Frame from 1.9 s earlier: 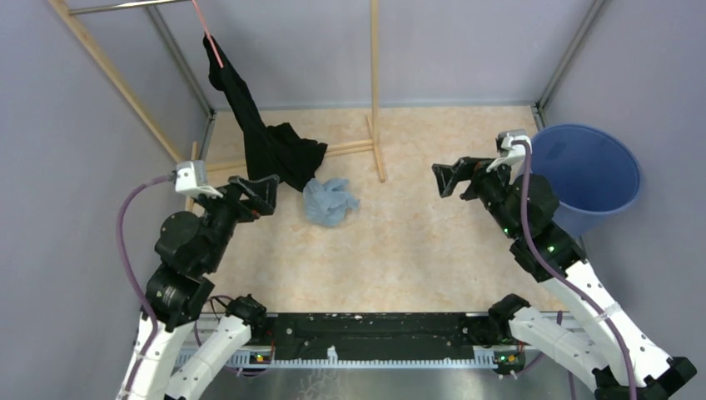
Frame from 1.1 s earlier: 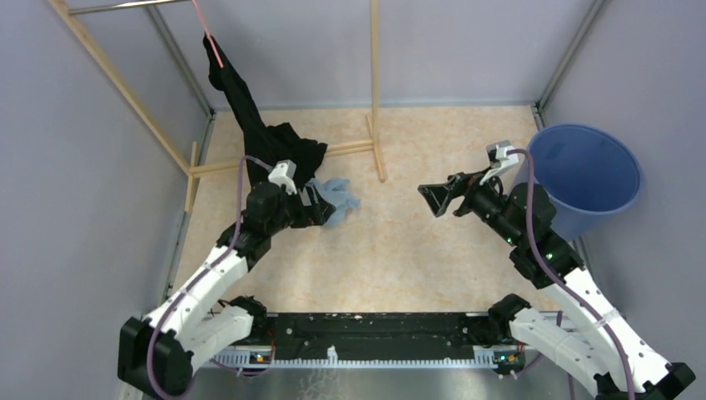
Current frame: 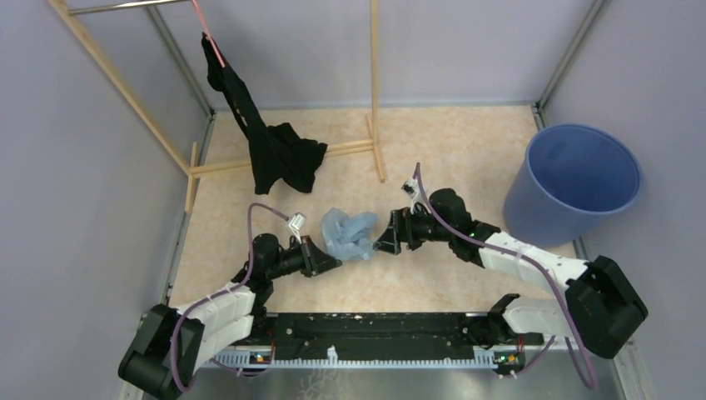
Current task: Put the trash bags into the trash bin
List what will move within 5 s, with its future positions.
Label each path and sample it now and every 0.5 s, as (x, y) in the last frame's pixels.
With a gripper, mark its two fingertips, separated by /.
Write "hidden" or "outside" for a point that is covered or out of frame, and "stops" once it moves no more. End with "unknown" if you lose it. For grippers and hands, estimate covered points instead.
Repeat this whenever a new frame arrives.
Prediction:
light blue plastic trash bag: (347, 235) (347, 235) (355, 235) (359, 243) (363, 251) (361, 249) (359, 249) (367, 256) (370, 258) (358, 249) (347, 239)
robot's left gripper: (341, 261)/(341, 261) (340, 261)/(340, 261) (334, 240)/(344, 248) (331, 218)/(347, 222) (337, 233)/(350, 233) (339, 246)/(339, 246) (333, 251)/(335, 251) (326, 221)/(340, 227) (364, 263)/(381, 285) (368, 246)/(381, 258) (341, 230)/(341, 230)
robot's right gripper: (374, 244)/(391, 238) (357, 245)/(367, 242) (367, 238)/(367, 238) (360, 242)/(360, 242) (356, 234)/(356, 234) (363, 229)/(372, 225) (380, 231)/(399, 222) (378, 240)/(394, 231) (377, 239)/(393, 231) (376, 239)/(391, 231) (381, 232)/(399, 226)

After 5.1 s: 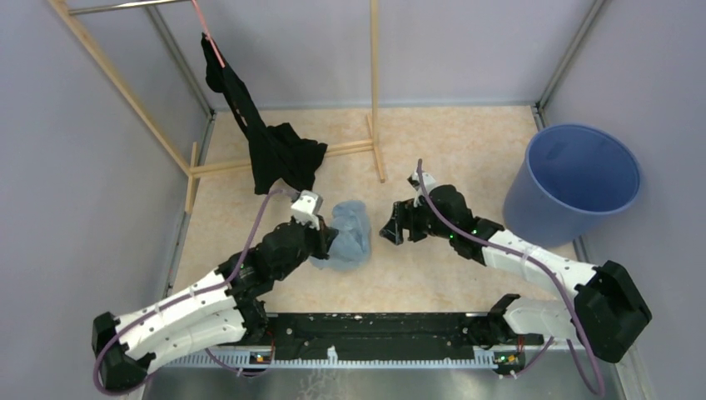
light blue plastic trash bag: (345, 238) (341, 239) (337, 239) (332, 238) (362, 224) (372, 225) (373, 229) (373, 232) (373, 221) (368, 235) (362, 240)
robot's left gripper: (337, 230)/(337, 230) (333, 233)/(333, 233) (332, 232)/(332, 232) (329, 230)/(329, 230) (322, 234)/(324, 233) (312, 230)/(340, 231) (328, 213)/(359, 220) (346, 233)/(357, 238) (312, 218)/(312, 218) (315, 227)/(315, 227) (323, 229)/(323, 229)
robot's right gripper: (381, 231)/(400, 225) (365, 250)/(377, 246) (357, 250)/(364, 248) (351, 238)/(351, 238) (397, 211)/(397, 211) (403, 214)/(403, 214) (399, 220)/(399, 220) (399, 220)/(399, 220) (417, 220)/(417, 220) (411, 229)/(424, 224) (364, 230)/(377, 221)

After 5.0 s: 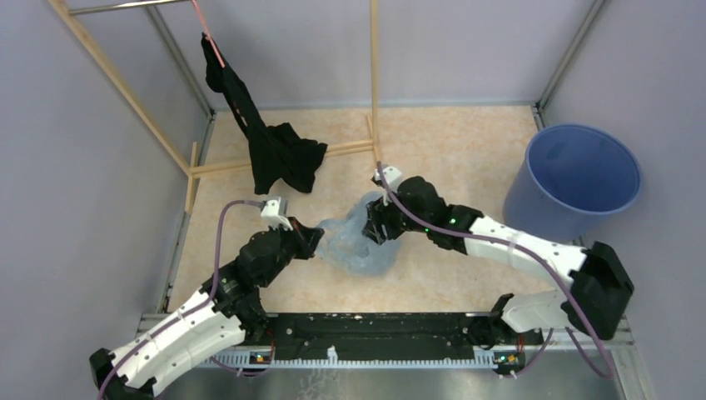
light blue plastic trash bag: (362, 240) (361, 240) (362, 242) (362, 245) (362, 245) (365, 224) (401, 110) (372, 199) (367, 214) (354, 228) (352, 232)
robot's left gripper: (323, 229)/(323, 229) (326, 220)/(326, 220) (312, 233)/(312, 233) (310, 235)/(310, 235) (309, 236)/(309, 236) (310, 214)/(310, 214) (310, 146)/(310, 146) (321, 177)/(321, 177) (308, 198)/(308, 198) (304, 202)/(304, 202) (313, 216)/(313, 216)
robot's right gripper: (363, 231)/(376, 221) (350, 250)/(358, 245) (355, 234)/(378, 222) (404, 208)/(433, 209) (403, 221)/(421, 223) (410, 183)/(410, 183) (478, 124)/(478, 124) (417, 169)/(417, 169) (426, 201)/(426, 201) (399, 218)/(399, 218) (393, 237)/(409, 234)

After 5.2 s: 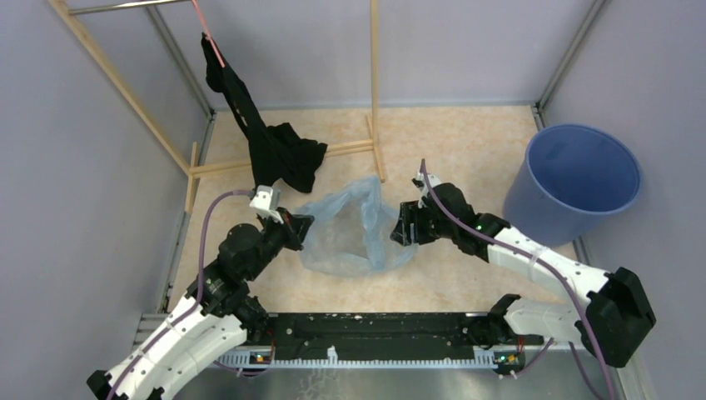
light blue plastic trash bag: (354, 231) (354, 233) (378, 186) (379, 148) (378, 135) (376, 123) (360, 152) (345, 174) (340, 205) (356, 217) (374, 201)
robot's left gripper: (313, 216)/(313, 216) (309, 219)/(309, 219) (313, 166)/(313, 166) (321, 147)/(321, 147) (315, 196)/(315, 196) (306, 166)/(306, 166) (301, 178)/(301, 178) (285, 200)/(285, 200) (288, 182)/(288, 182) (328, 175)/(328, 175) (322, 178)/(322, 178)
robot's right gripper: (392, 236)/(408, 232) (397, 230)/(411, 226) (430, 165)/(430, 165) (490, 130)/(490, 130) (437, 180)/(437, 180) (444, 153)/(444, 153) (427, 162)/(427, 162) (427, 188)/(427, 188) (393, 206)/(393, 206) (408, 185)/(408, 185) (437, 165)/(470, 159)

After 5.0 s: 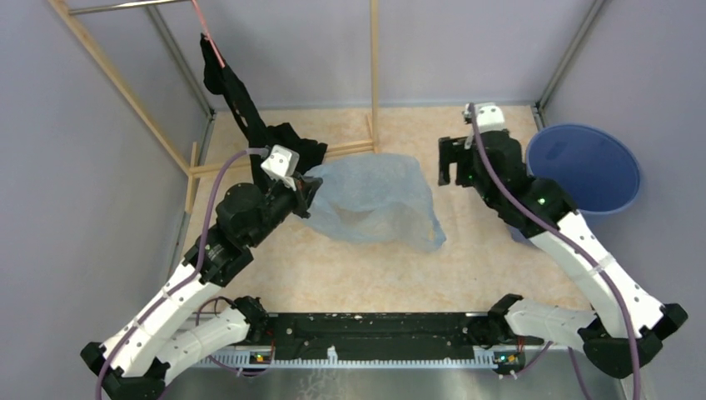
light blue plastic trash bag: (375, 200) (369, 203) (367, 204) (365, 206) (354, 218) (339, 235) (335, 239) (338, 233) (343, 223) stops
blue trash bin: (575, 181) (573, 181) (571, 181) (550, 178) (497, 170) (452, 165) (433, 165) stops
robot's left gripper: (322, 178)/(322, 178) (315, 179)/(315, 179) (315, 181)/(315, 181) (307, 182)/(307, 182) (285, 180)/(285, 180) (268, 181)/(268, 181) (269, 181)/(269, 181) (298, 151)/(298, 151) (303, 138)/(303, 138) (305, 137)/(305, 137) (305, 144)/(305, 144)
robot's right gripper: (442, 161)/(476, 156) (506, 154)/(532, 157) (515, 165)/(532, 167) (508, 162)/(512, 162) (439, 168)/(439, 168) (402, 169)/(402, 169) (391, 172)/(392, 171) (382, 179)/(402, 168) (345, 228)/(361, 212) (356, 277)/(369, 259) (376, 273)/(394, 263)

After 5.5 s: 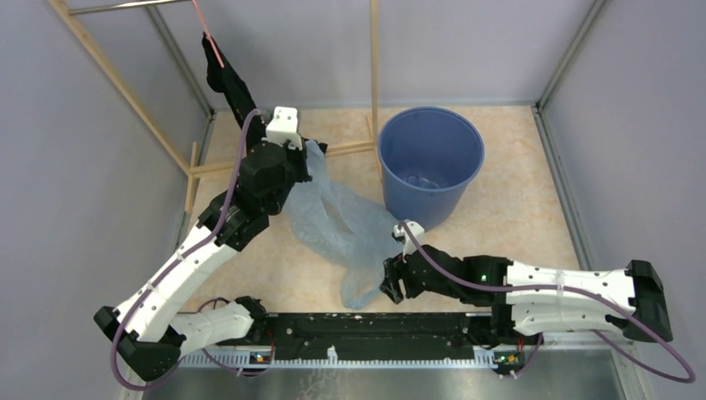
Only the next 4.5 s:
light blue plastic trash bag: (342, 225) (342, 223) (343, 224) (355, 236) (362, 235) (347, 229) (332, 222) (319, 215) (322, 209) (324, 202)
robot's left gripper: (306, 147)/(306, 147) (306, 147)/(306, 147) (309, 165)/(309, 165) (337, 184)/(337, 184) (343, 191)/(350, 198) (346, 194)/(354, 204) (341, 187)/(341, 187) (312, 170)/(312, 170) (313, 167)/(313, 167) (288, 168)/(314, 168)
robot's right gripper: (381, 286)/(398, 274) (372, 290)/(390, 281) (359, 238)/(359, 238) (349, 190)/(349, 190) (348, 186)/(348, 186) (347, 186)/(347, 186) (342, 194)/(359, 185) (304, 219)/(329, 195) (294, 196)/(320, 180) (307, 185)/(307, 185)

